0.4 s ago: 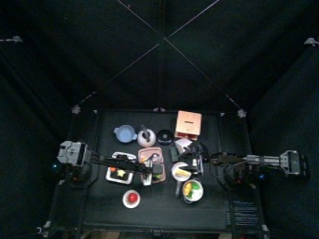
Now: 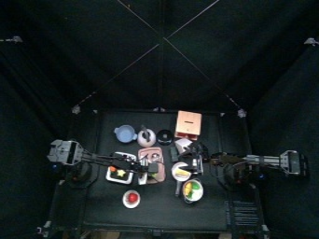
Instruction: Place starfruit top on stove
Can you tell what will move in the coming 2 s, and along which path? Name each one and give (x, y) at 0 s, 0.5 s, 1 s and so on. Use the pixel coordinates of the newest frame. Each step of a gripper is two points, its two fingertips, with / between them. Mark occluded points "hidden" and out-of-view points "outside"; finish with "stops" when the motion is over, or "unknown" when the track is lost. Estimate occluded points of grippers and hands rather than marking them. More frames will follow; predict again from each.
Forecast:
green starfruit top: (154, 174) (138, 172) (129, 166) stops
left gripper: (155, 178)/(156, 171) (139, 176)/(140, 169) (131, 169)/(131, 162) (131, 168)/(132, 162) (132, 167)/(134, 161)

